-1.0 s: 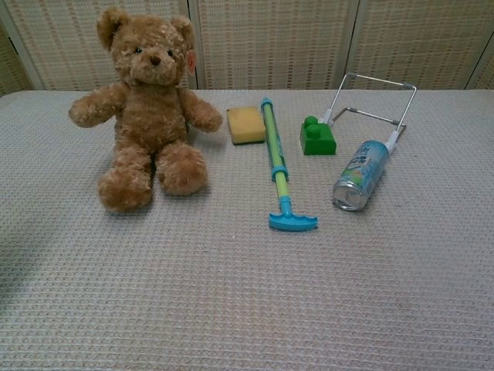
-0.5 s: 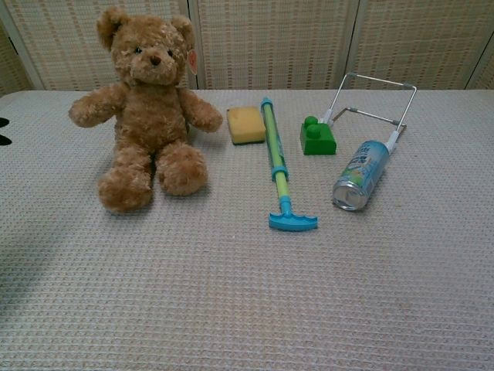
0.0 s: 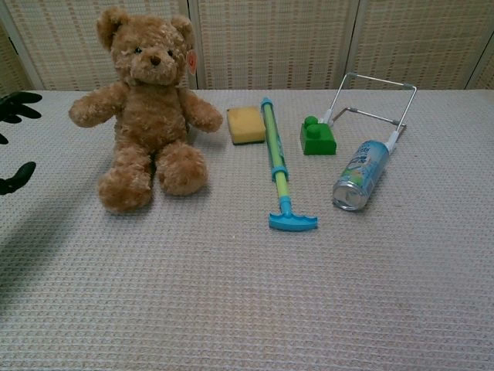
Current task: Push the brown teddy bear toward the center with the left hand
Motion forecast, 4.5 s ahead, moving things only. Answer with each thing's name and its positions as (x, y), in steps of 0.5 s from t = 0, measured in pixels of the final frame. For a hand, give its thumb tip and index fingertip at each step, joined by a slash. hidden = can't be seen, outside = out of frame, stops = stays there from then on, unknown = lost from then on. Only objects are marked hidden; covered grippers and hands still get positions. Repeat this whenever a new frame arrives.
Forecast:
brown teddy bear: (147, 110) (147, 110) (149, 110) (153, 109) (156, 110) (155, 112) (160, 113) (163, 112) (161, 114) (167, 111)
left robot hand: (33, 163)/(42, 97) (93, 143)/(90, 93) (102, 131)/(97, 87) (107, 120)/(105, 86) (109, 117)/(110, 87) (114, 127)/(114, 102) (119, 127)/(121, 101) (122, 126)/(123, 99) (119, 137)/(121, 99) (118, 136)/(120, 80)

